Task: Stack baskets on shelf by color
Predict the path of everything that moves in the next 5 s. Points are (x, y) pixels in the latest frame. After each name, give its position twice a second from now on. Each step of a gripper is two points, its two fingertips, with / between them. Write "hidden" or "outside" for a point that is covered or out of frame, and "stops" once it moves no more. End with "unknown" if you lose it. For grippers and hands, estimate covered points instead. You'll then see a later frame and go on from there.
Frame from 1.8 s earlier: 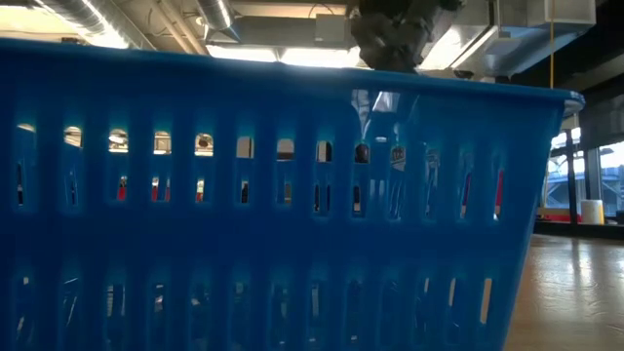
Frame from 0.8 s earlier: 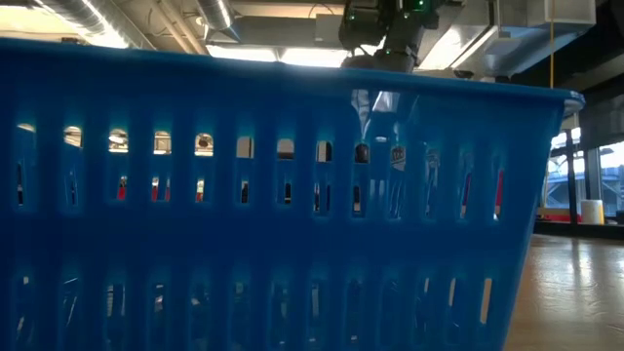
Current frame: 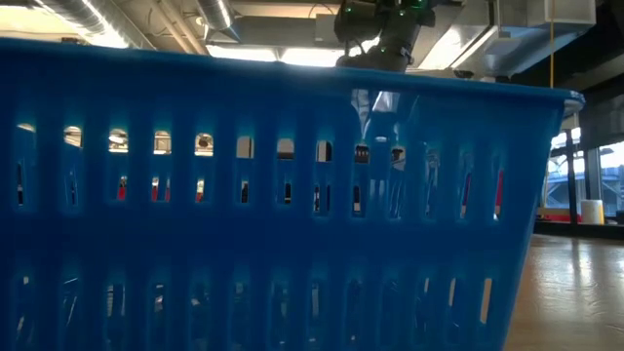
left gripper: outside outside outside (175, 109)/(202, 109) (175, 141)/(210, 141) (180, 173)/(219, 173) (183, 201)/(222, 201) (178, 217)/(216, 217) (172, 223)/(207, 223) (171, 224)/(205, 224) (171, 224)/(201, 224)

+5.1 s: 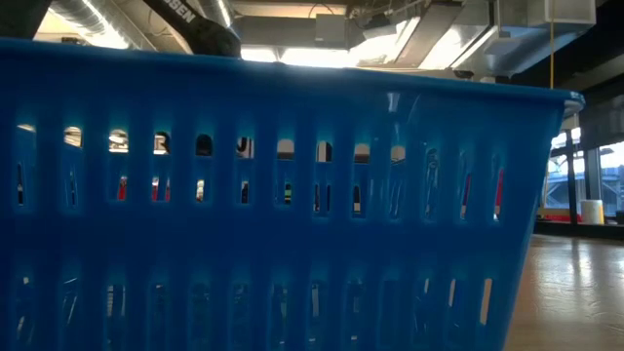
red plastic basket: (156, 239) (156, 239) (156, 239) (187, 239) (222, 219) (227, 238) (226, 244) stops
left gripper: (171, 224)/(200, 224) (171, 229)/(196, 229) (171, 229)/(187, 229) (190, 210)/(202, 210) (183, 166)/(196, 166) (173, 183)/(191, 183) (174, 139)/(214, 139) outside outside outside outside
right gripper: outside outside outside outside outside outside outside outside outside (330, 68)/(349, 69) (330, 138)/(367, 138)

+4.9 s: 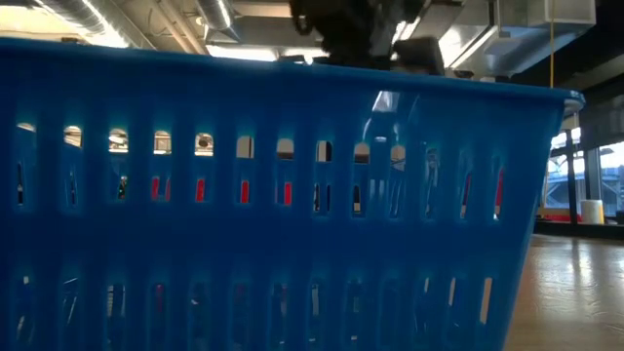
red plastic basket: (226, 244) (236, 244) (246, 244) (300, 236) (413, 125) (483, 56) (519, 77) (511, 100) (505, 126) (503, 154) (501, 182)
right gripper: (331, 132)/(371, 132) (324, 163)/(353, 163) (316, 195)/(336, 195) (339, 195)/(351, 195) (414, 122)/(425, 122) (475, 45)/(482, 43) (497, 62)/(504, 59) (488, 80)/(495, 79) (481, 101)/(491, 100) (474, 124)/(489, 123) (468, 146)/(487, 146)

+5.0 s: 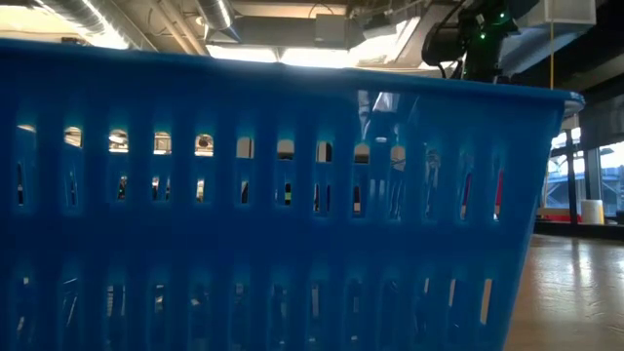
blue plastic basket: (263, 210) (263, 210) (263, 210) (259, 205) (238, 182) (217, 160) (249, 185) (258, 180) (283, 171) (297, 177) (297, 177)
left gripper: outside outside outside outside outside outside (146, 141)/(171, 141) (146, 156)/(180, 156) (171, 141)/(190, 141) (180, 156)/(205, 156) (175, 161)/(205, 161)
right gripper: (468, 146)/(487, 146) (471, 100)/(487, 100) (475, 54)/(487, 54) (478, 16)/(487, 17) (479, 15)/(487, 16) (479, 14)/(487, 14) (480, 14)/(487, 14) (480, 14)/(487, 14) outside outside outside

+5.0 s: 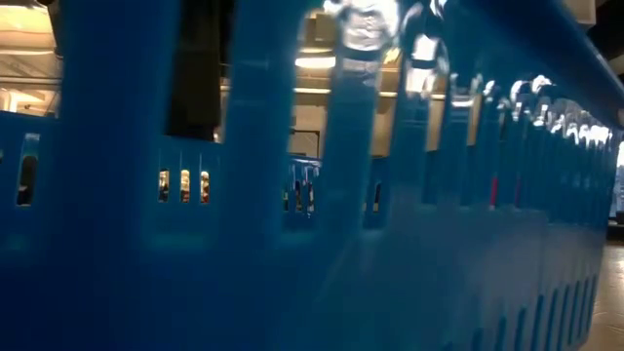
blue plastic basket: (297, 177) (287, 178) (275, 164) (324, 106) (342, 80) (349, 65) (356, 50) (358, 46) (359, 46) (372, 57) (400, 94)
left gripper: (175, 161)/(205, 161) (169, 197)/(189, 197) (162, 150)/(177, 150) (180, 86)/(191, 82) (225, 64)/(233, 59) (274, 52)/(280, 48) (323, 40)/(328, 36) (335, 35)/(340, 32) (338, 31)/(344, 28) outside outside
right gripper: outside outside outside (476, 12)/(485, 12) (454, 11)/(464, 12) (426, 11)/(438, 13) (398, 10)/(413, 14) (391, 18)/(402, 21) (389, 27)/(395, 28) (396, 36)/(403, 37) (419, 73)/(426, 73)

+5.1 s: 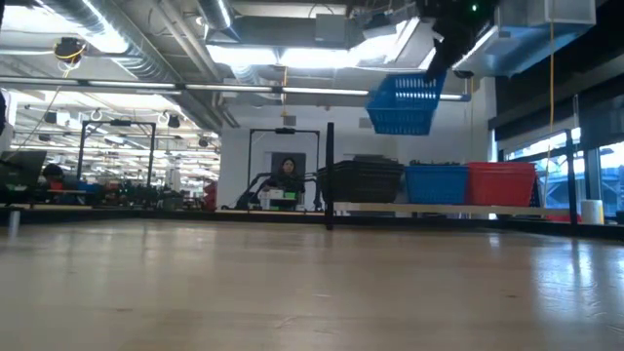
blue plastic basket: (406, 102) (421, 136) (424, 139) (426, 140) (430, 148) (436, 179) stops
right gripper: (424, 82)/(431, 81) (431, 118)/(438, 117) (426, 119)/(433, 118) (422, 119)/(429, 118) (422, 130)/(429, 129) (422, 120)/(429, 119) (431, 72)/(439, 70) outside outside outside outside

